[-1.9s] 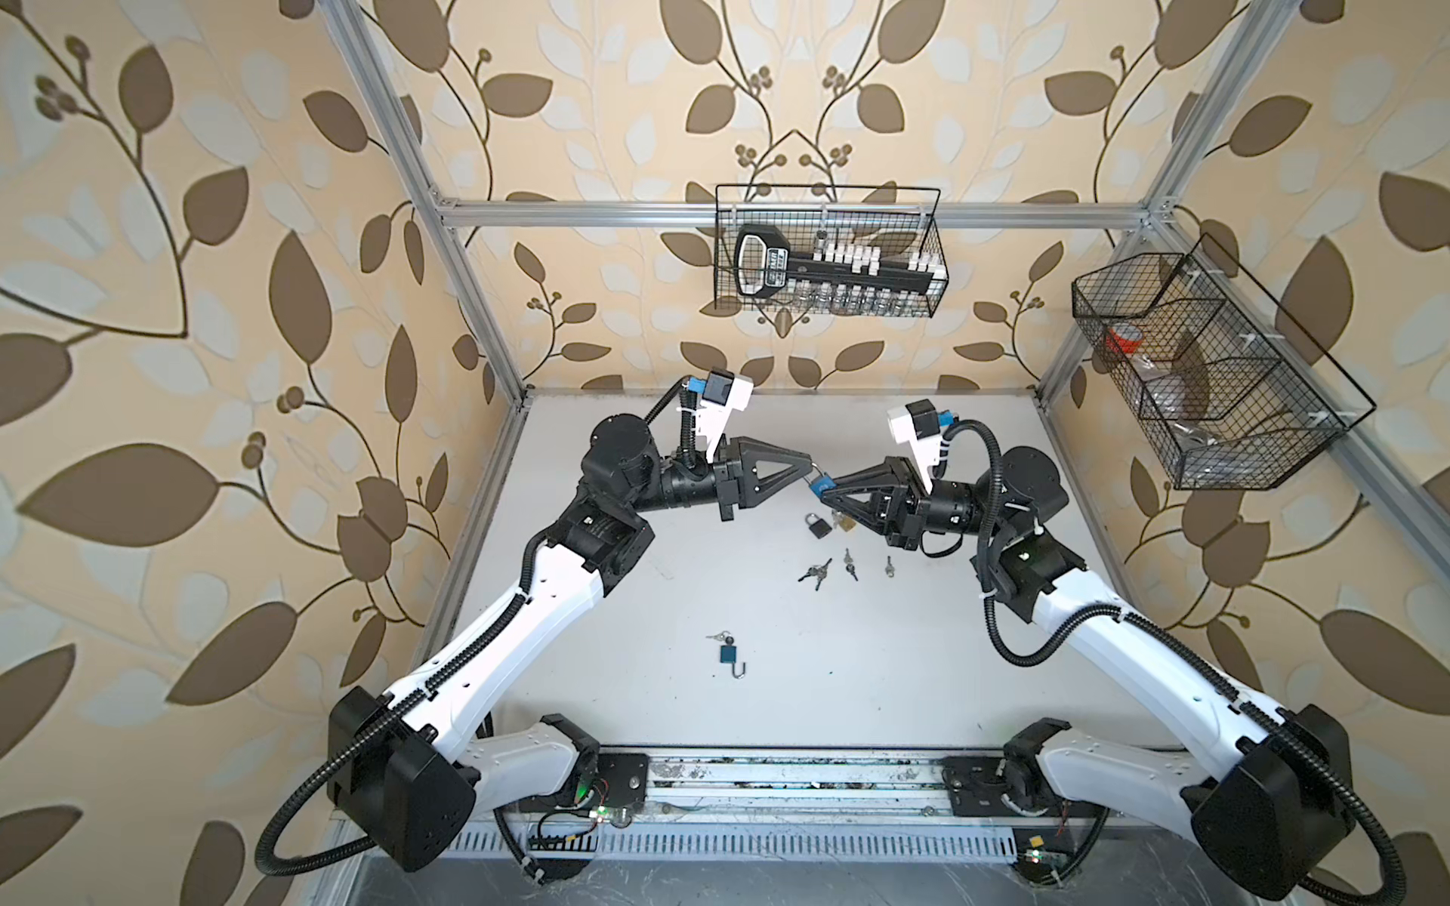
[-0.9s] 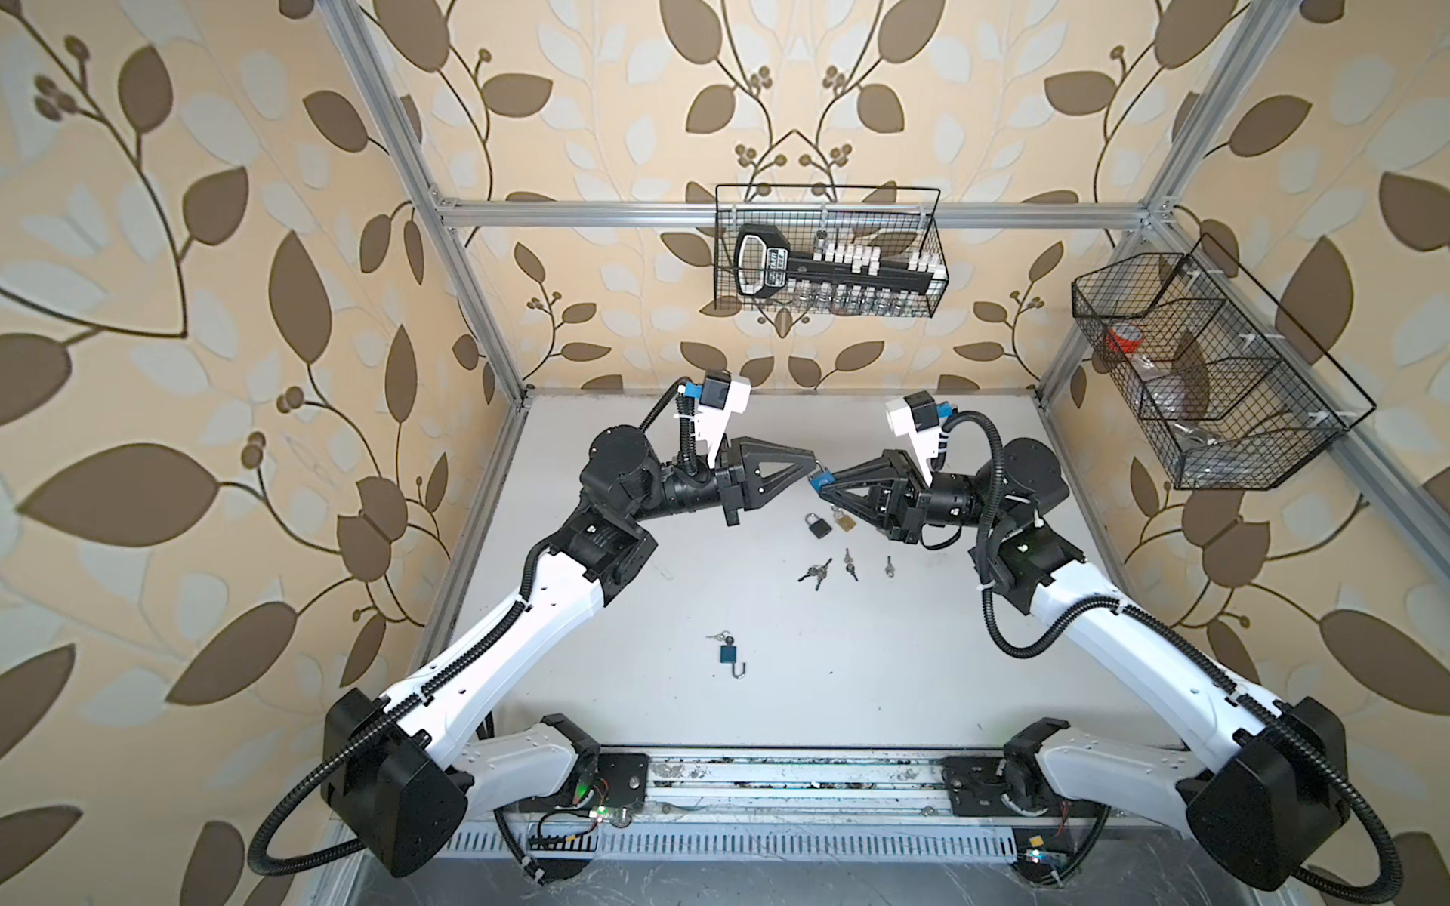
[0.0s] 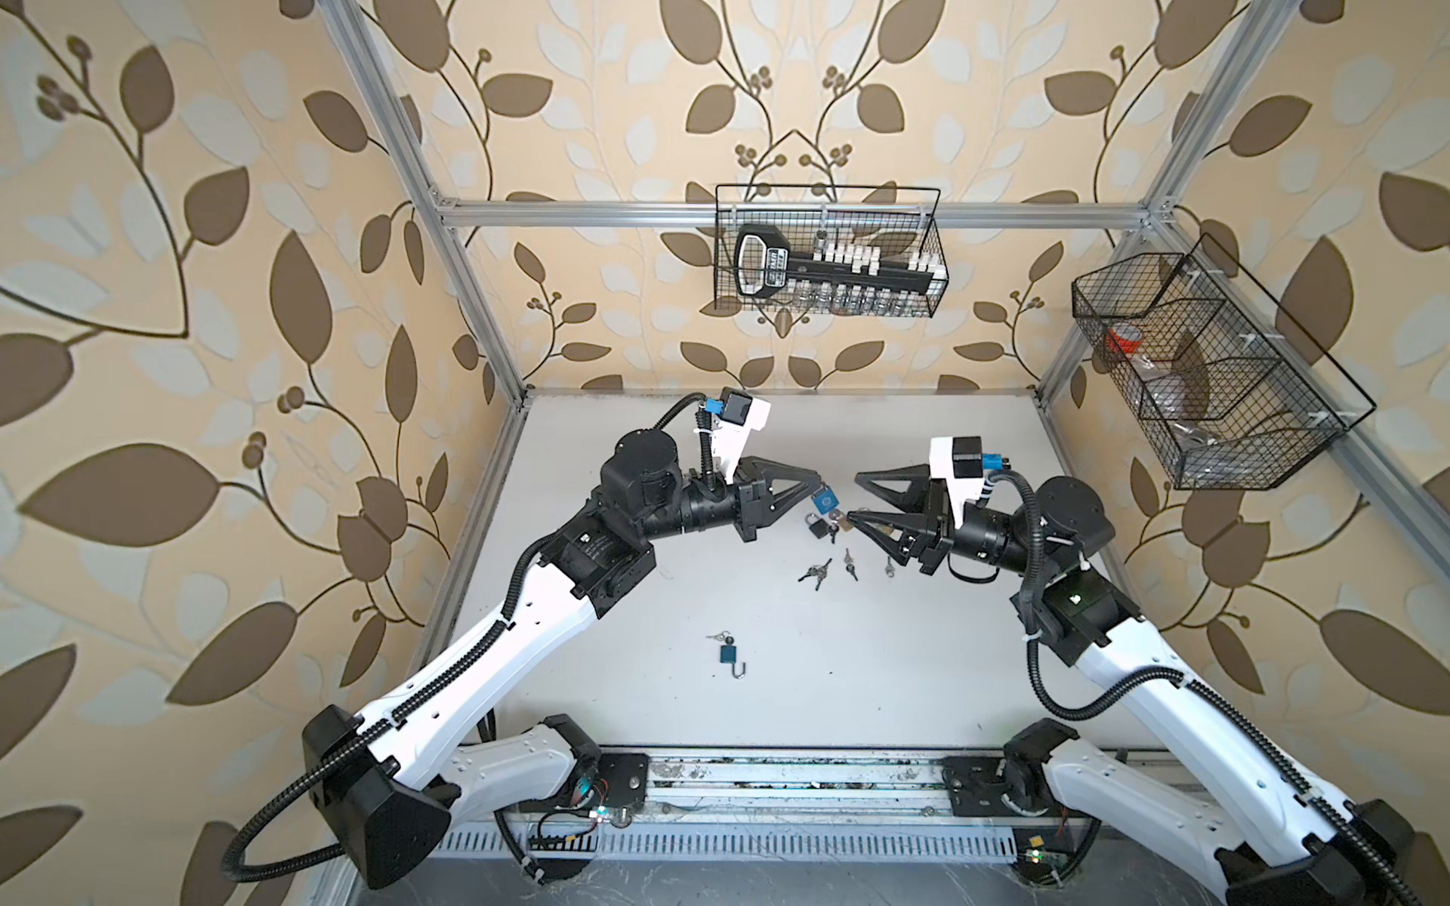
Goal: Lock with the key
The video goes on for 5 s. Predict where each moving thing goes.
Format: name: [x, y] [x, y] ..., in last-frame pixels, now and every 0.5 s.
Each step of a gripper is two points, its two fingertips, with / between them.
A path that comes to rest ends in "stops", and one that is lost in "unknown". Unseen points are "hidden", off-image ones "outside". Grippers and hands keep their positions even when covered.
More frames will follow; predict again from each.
small blue padlock: [825, 496] [786, 475] [775, 467] [775, 467] [775, 467] [775, 468] [772, 466] [754, 473] [728, 487] [702, 502] [692, 509]
small silver keys: [834, 519] [798, 497] [789, 483] [786, 482] [786, 482] [786, 482] [790, 487] hidden hidden hidden hidden
left gripper: [820, 476]/[820, 482] [782, 457]/[782, 463] [771, 449]/[771, 458] [770, 448]/[770, 458] [770, 448]/[770, 458] [770, 450]/[770, 458] [766, 448]/[766, 455] [748, 456]/[748, 463] [721, 472]/[721, 478] [695, 487]/[695, 494] [686, 494]/[686, 501]
right gripper: [854, 476]/[845, 516] [841, 480]/[822, 512] [807, 478]/[784, 508] [794, 469]/[775, 495] [790, 474]/[778, 489] [787, 478]/[779, 488] [792, 490]/[785, 497] [794, 513]/[787, 519] [792, 541]/[785, 546] [789, 569]/[783, 573] [790, 585]/[783, 590]

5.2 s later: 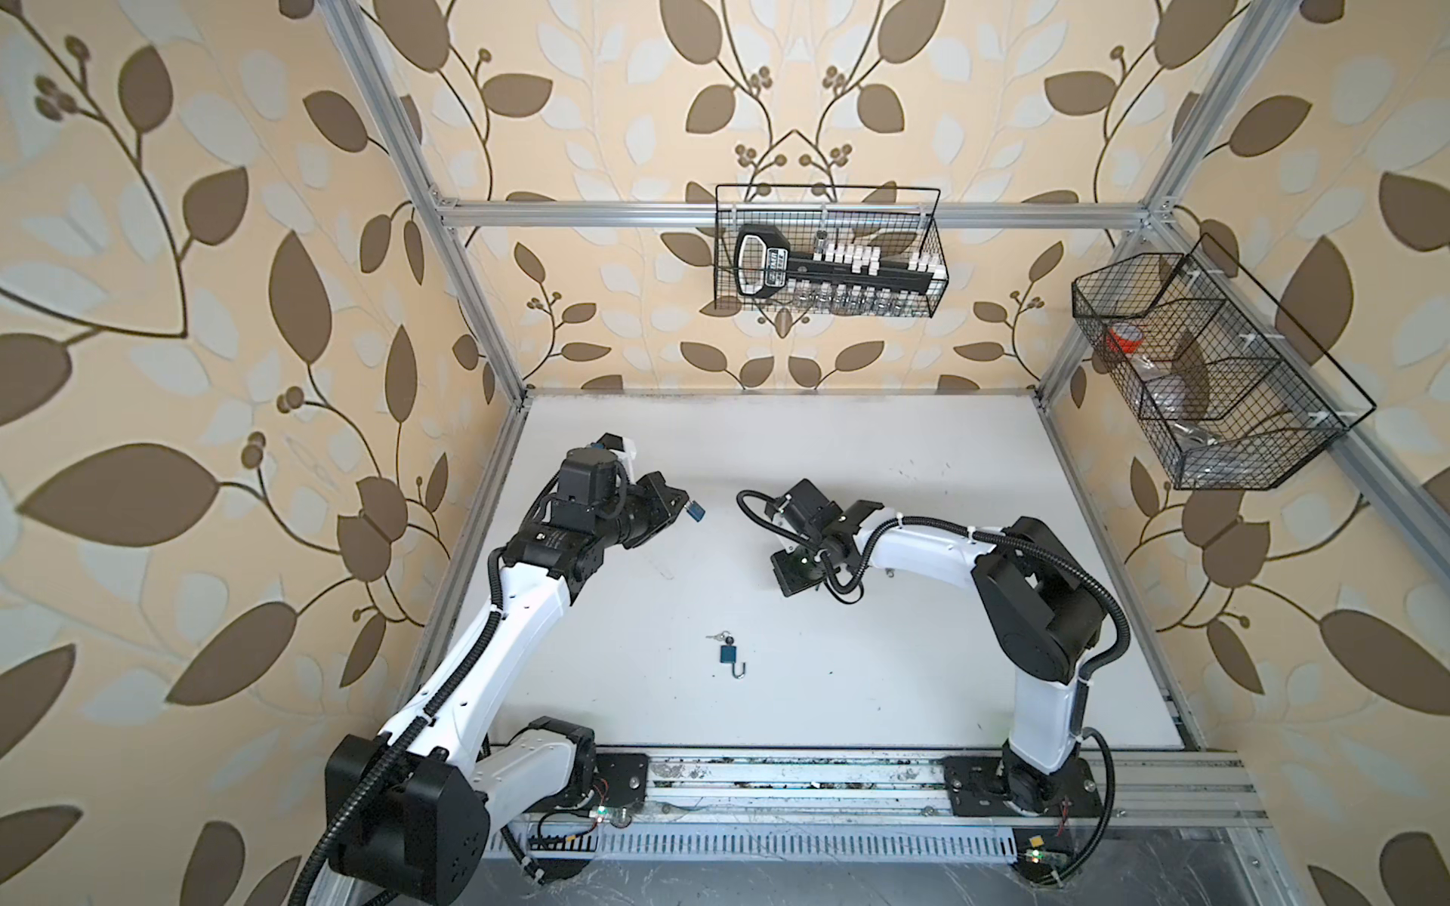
small blue padlock: [693, 510] [696, 510] [705, 507] [745, 509] [786, 511] [803, 511] [804, 510] [804, 510] hidden hidden hidden
left gripper: [686, 494]/[686, 501] [689, 494]/[689, 501] [698, 492]/[698, 498] [741, 493]/[740, 500] [785, 495]/[783, 502] [803, 495]/[800, 502] [804, 494]/[801, 501] [788, 494]/[786, 502] [739, 496]/[736, 505] [704, 516]/[704, 524] [695, 524]/[693, 531]
right gripper: [791, 589]/[784, 593] [791, 584]/[777, 589] [793, 541]/[777, 553] [802, 522]/[784, 541] [812, 502]/[790, 530] [813, 496]/[792, 524] [809, 499]/[791, 521] [805, 510]/[791, 525] [800, 537]/[791, 546] [788, 539]/[779, 545] [783, 533]/[774, 540]

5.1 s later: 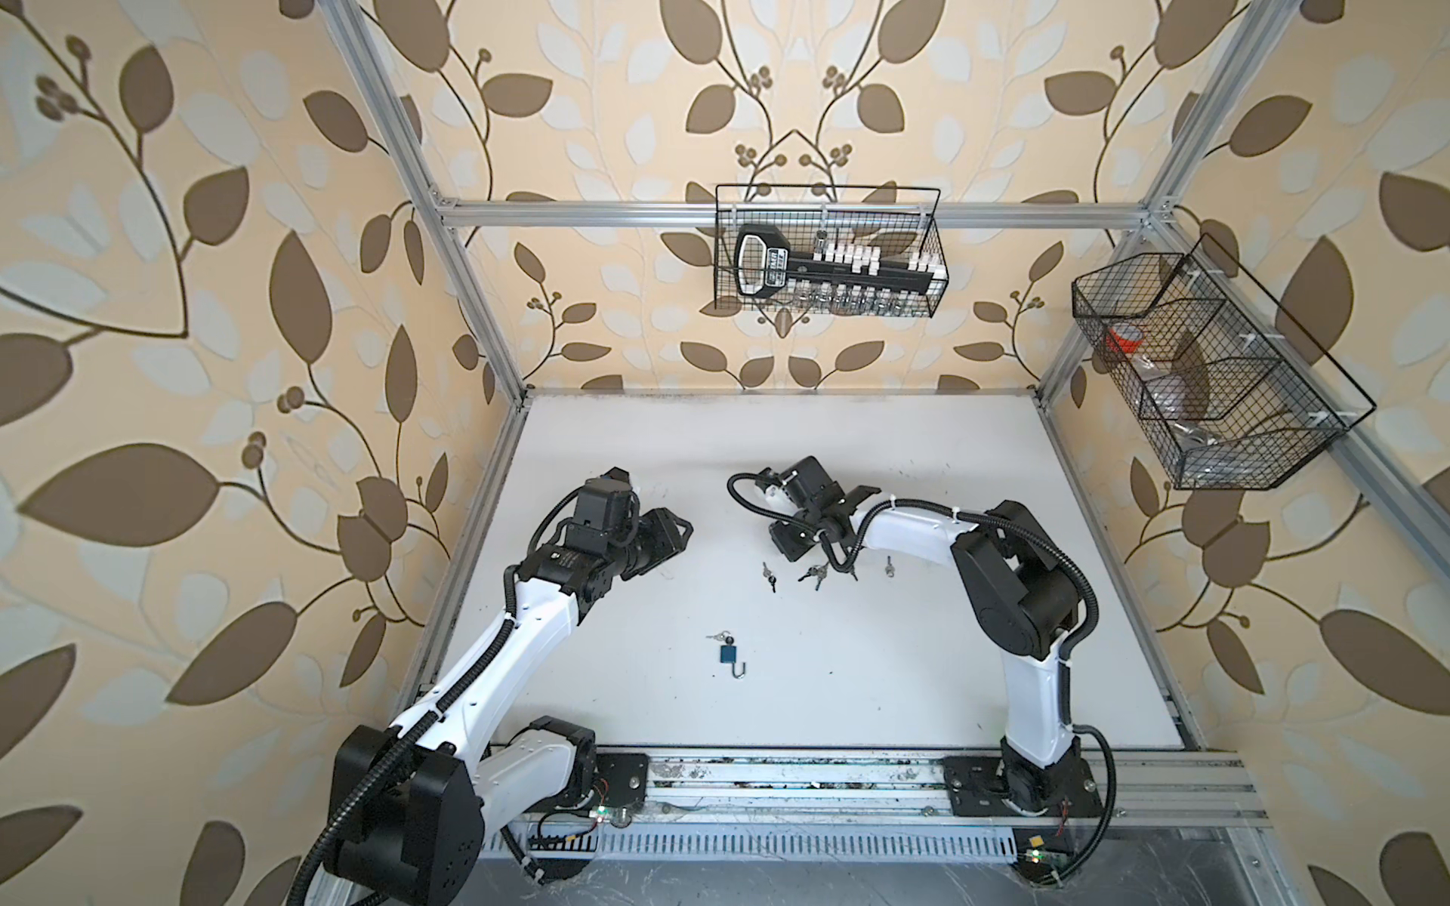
small silver keys: [721, 636] [721, 636] [721, 636] [721, 636] [721, 636] hidden hidden hidden [754, 668] hidden hidden
left gripper: [693, 525]/[691, 532] [691, 528]/[691, 535] [693, 530]/[693, 536] [684, 538]/[684, 545] [653, 545]/[653, 552] [619, 544]/[619, 550] [642, 544]/[642, 550] [666, 544]/[666, 550] [657, 538]/[655, 545] [633, 531]/[630, 538] [630, 530]/[629, 537]
right gripper: [782, 532]/[773, 539] [782, 530]/[770, 537] [786, 525]/[771, 535] [773, 564]/[757, 575] [745, 637]/[731, 645] [734, 655]/[723, 659] [740, 653]/[730, 660] [745, 652]/[739, 661] [752, 652]/[747, 666] [737, 648]/[736, 668] [734, 649]/[734, 667]

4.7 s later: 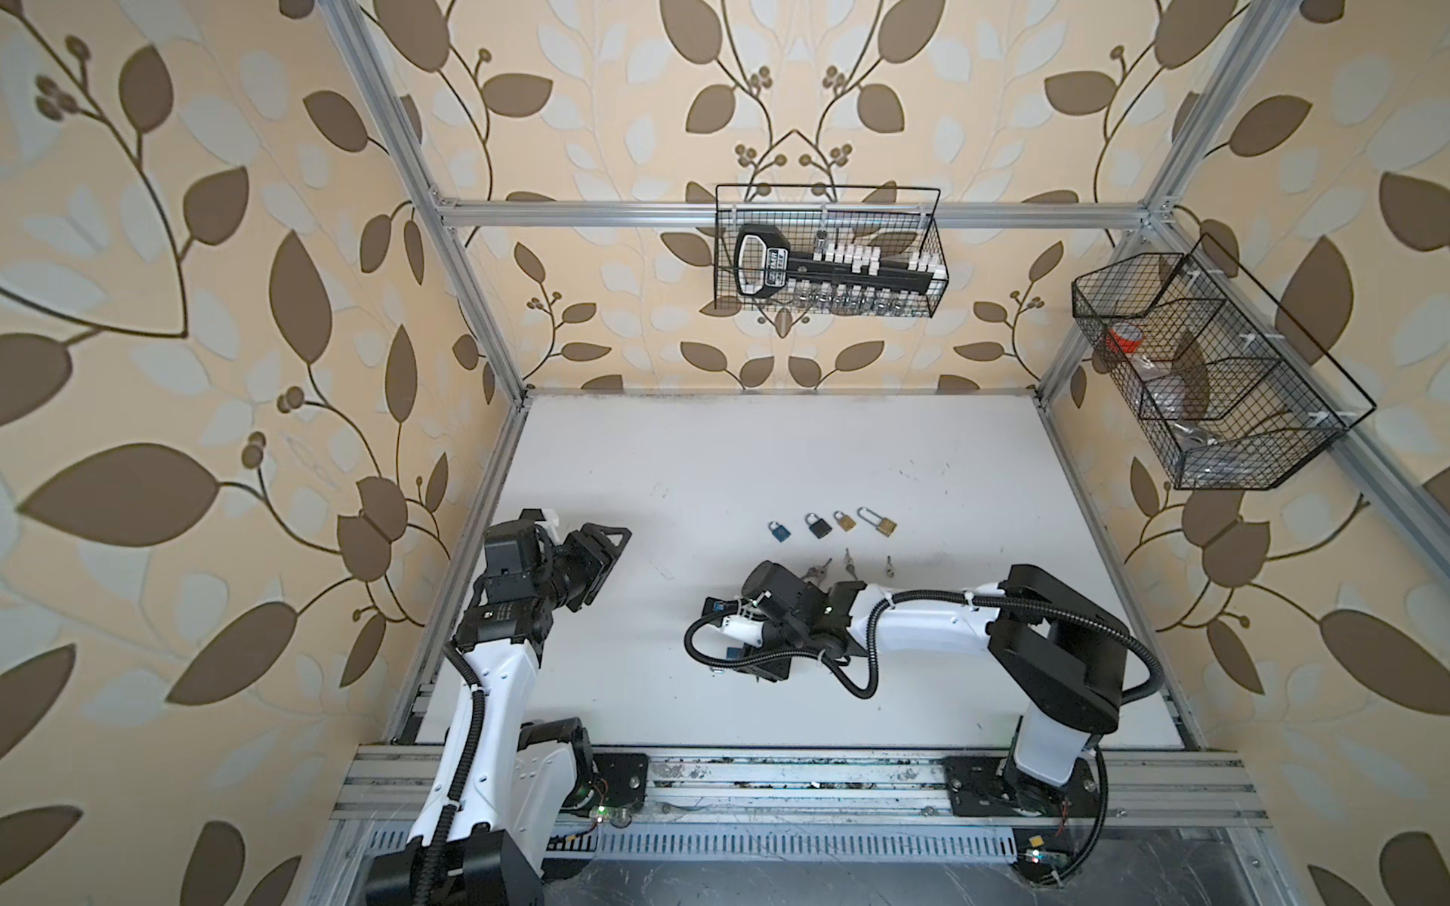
small blue padlock: [729, 661] hidden hidden [768, 550] [788, 523] [801, 514] [804, 516] [799, 515] [780, 489] stops
left gripper: [630, 530]/[628, 537] [630, 530]/[629, 537] [630, 530]/[630, 537] [678, 507]/[678, 514] [761, 494]/[761, 503] [794, 505]/[792, 514] [794, 506]/[793, 513] [791, 500]/[791, 507] [769, 473]/[769, 482] [771, 463]/[771, 472] [774, 462]/[774, 471]
right gripper: [734, 648]/[734, 668] [734, 649]/[734, 667] [736, 648]/[736, 664] [764, 577]/[758, 592] [796, 516]/[787, 532] [806, 507]/[797, 525] [807, 507]/[797, 527] [824, 494]/[801, 529] [835, 480]/[815, 512] [811, 471]/[798, 502] [795, 471]/[786, 497]

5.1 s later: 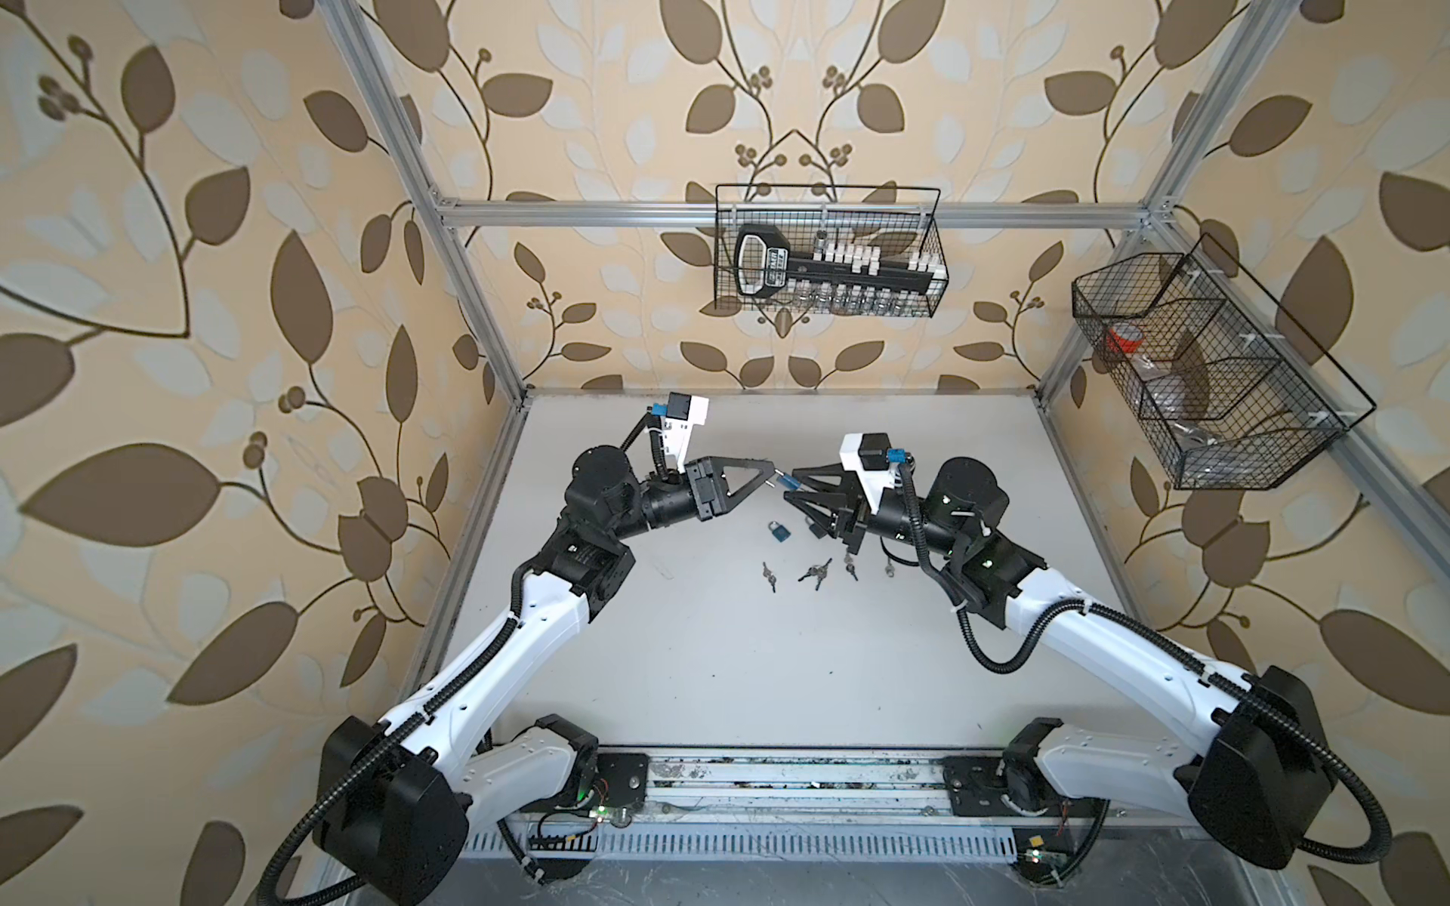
small blue padlock: [786, 480] [786, 480] [787, 480] [789, 480] [791, 480] [793, 477] [791, 476] [790, 477] [775, 472] [759, 467] [757, 467]
small silver keys: hidden hidden hidden hidden hidden hidden hidden hidden [796, 495] [772, 480] [771, 478]

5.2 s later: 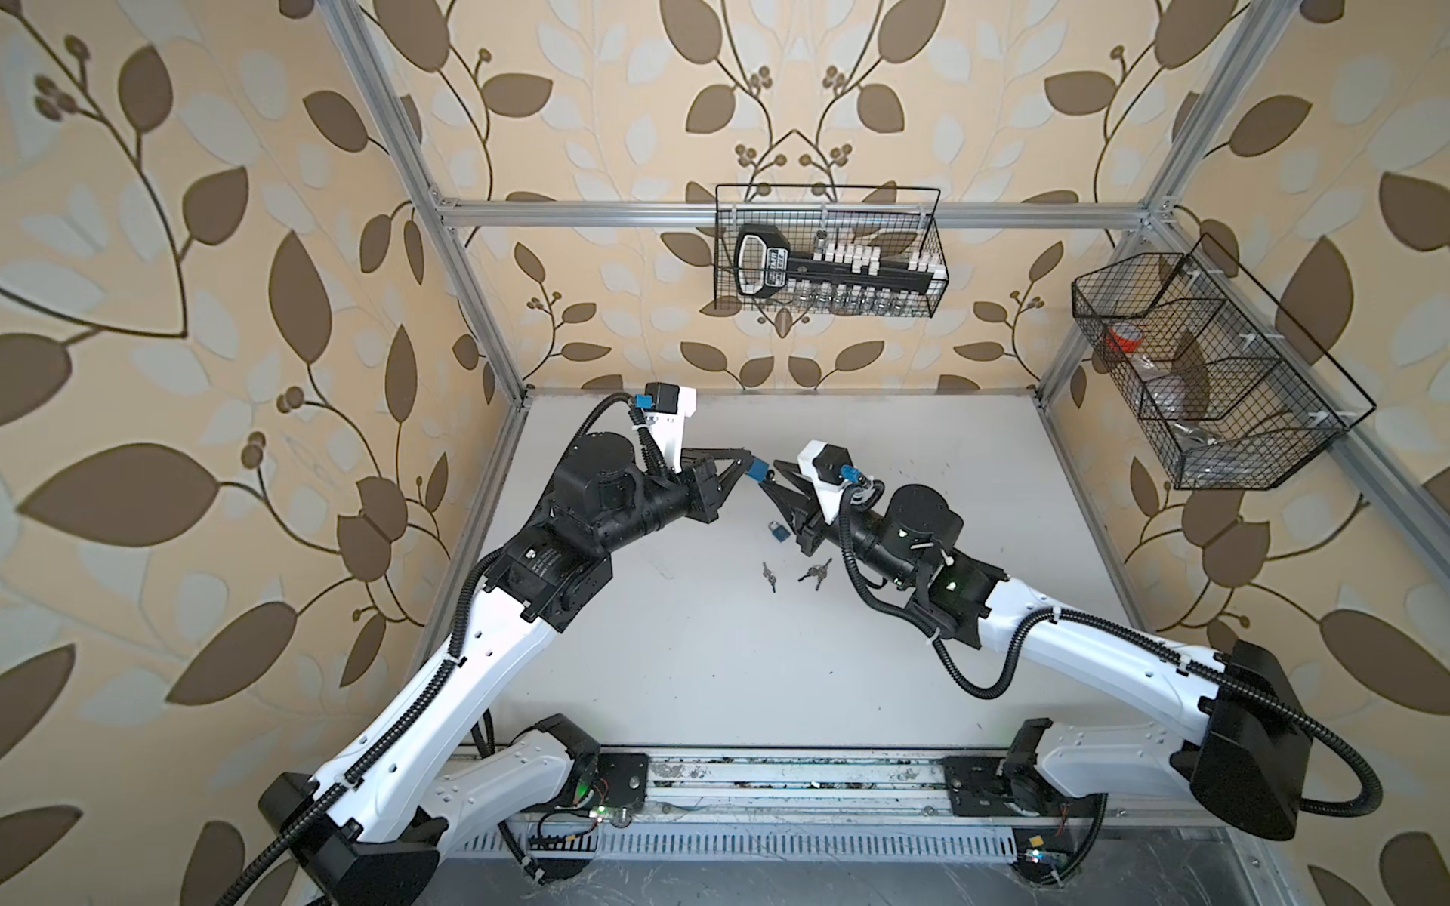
small blue padlock: [757, 467] [757, 467] [757, 467] [754, 465] [743, 463] [709, 474] [664, 495] [666, 501] [666, 501] [678, 500] [716, 496]
small silver keys: [770, 478] [770, 478] [770, 478] [777, 474] [784, 489] hidden hidden hidden [734, 589] stops
left gripper: [750, 451]/[750, 460] [750, 451]/[750, 460] [750, 451]/[750, 460] [749, 449]/[749, 458] [737, 448]/[737, 456] [703, 462]/[703, 468] [660, 483]/[658, 490] [661, 487]/[659, 494] [661, 487]/[659, 494] [673, 486]/[671, 493] [711, 482]/[709, 492]
right gripper: [775, 462]/[759, 485] [772, 467]/[761, 483] [770, 472]/[763, 482] [777, 472]/[770, 480] [786, 489]/[779, 496] [770, 526]/[762, 533] [738, 568]/[729, 575] [735, 585]/[726, 593] [741, 578]/[732, 591] [759, 555]/[746, 570] [813, 503]/[793, 521]

